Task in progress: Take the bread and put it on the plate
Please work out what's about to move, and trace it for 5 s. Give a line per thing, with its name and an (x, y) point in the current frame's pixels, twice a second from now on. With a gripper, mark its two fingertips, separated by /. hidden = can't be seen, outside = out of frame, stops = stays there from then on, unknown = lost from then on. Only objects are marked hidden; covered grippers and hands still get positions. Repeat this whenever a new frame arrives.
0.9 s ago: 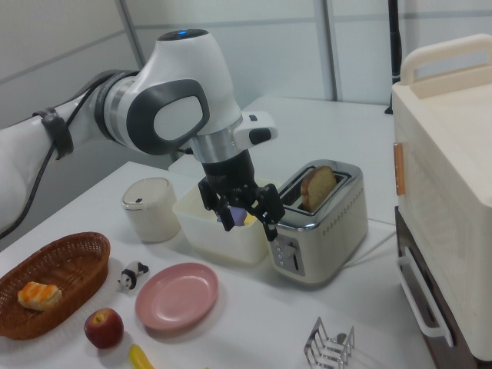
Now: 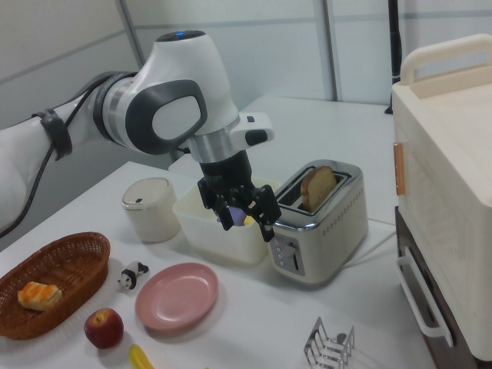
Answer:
slice of bread: (319, 198) (319, 198) (319, 198) (319, 198) (319, 198) (319, 193) (318, 174) (318, 156) (303, 153) (262, 180) (206, 225)
gripper: (270, 239)/(233, 229) (276, 226)/(239, 216) (295, 206)/(261, 196) (303, 193)/(272, 181) (315, 184)/(285, 170) (314, 187)/(299, 180) (311, 184)/(308, 182) (309, 151)/(306, 149) (294, 126)/(291, 123) (259, 167)/(256, 166) (205, 201)/(202, 199)

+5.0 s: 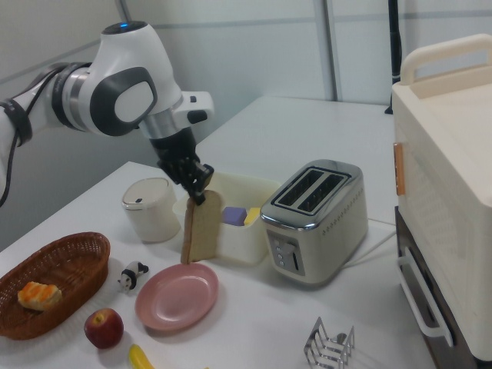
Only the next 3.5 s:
slice of bread: (202, 228) (185, 247) (167, 266) (159, 276) (163, 280) (170, 281) stops
gripper: (203, 202)/(200, 201) (171, 221)/(167, 220) (161, 240)/(158, 239) (155, 255)/(151, 254) (170, 254)/(143, 249) (189, 229)/(158, 222) (220, 212)/(189, 203) (269, 237)/(235, 224)

